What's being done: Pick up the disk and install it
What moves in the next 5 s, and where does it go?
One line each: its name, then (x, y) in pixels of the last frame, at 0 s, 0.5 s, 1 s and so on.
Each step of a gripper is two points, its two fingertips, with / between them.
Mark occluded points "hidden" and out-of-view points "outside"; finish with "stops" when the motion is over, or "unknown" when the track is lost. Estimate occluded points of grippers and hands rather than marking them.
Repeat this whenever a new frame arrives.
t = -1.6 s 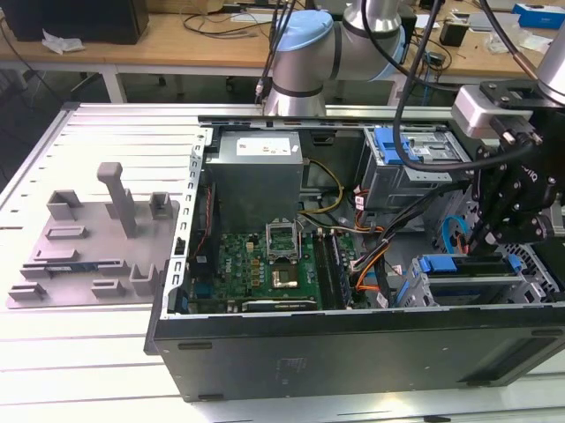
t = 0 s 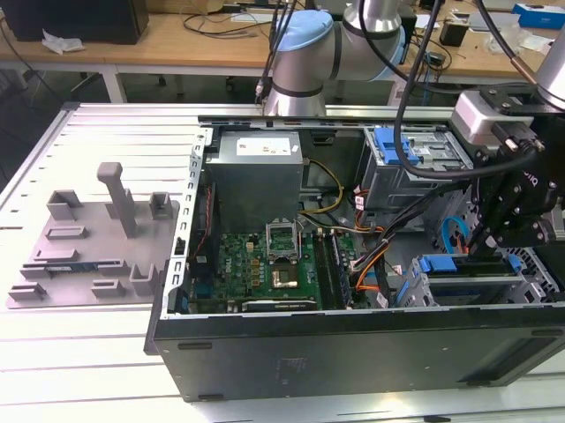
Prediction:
gripper: (481, 240)/(484, 244) (481, 241)/(483, 245) (481, 241)/(483, 246) (481, 242)/(483, 246) (480, 244)/(483, 248) (479, 245)/(482, 249) (476, 244)/(482, 252) (478, 241)/(484, 250) (484, 232)/(490, 241) (484, 224)/(491, 234) (479, 219)/(480, 220)

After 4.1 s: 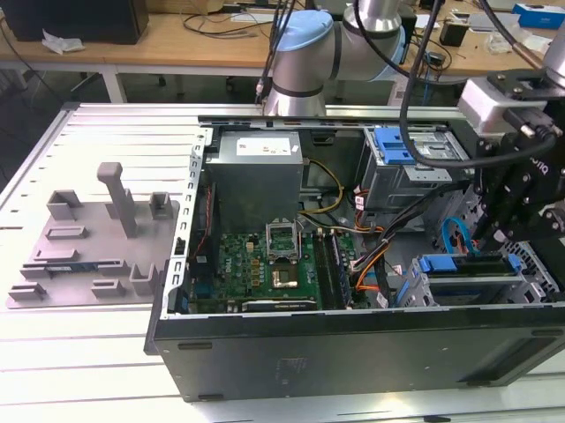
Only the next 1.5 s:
gripper: (484, 231)/(491, 240) (482, 221)/(489, 230) (478, 219)/(478, 220) (477, 219)/(477, 219)

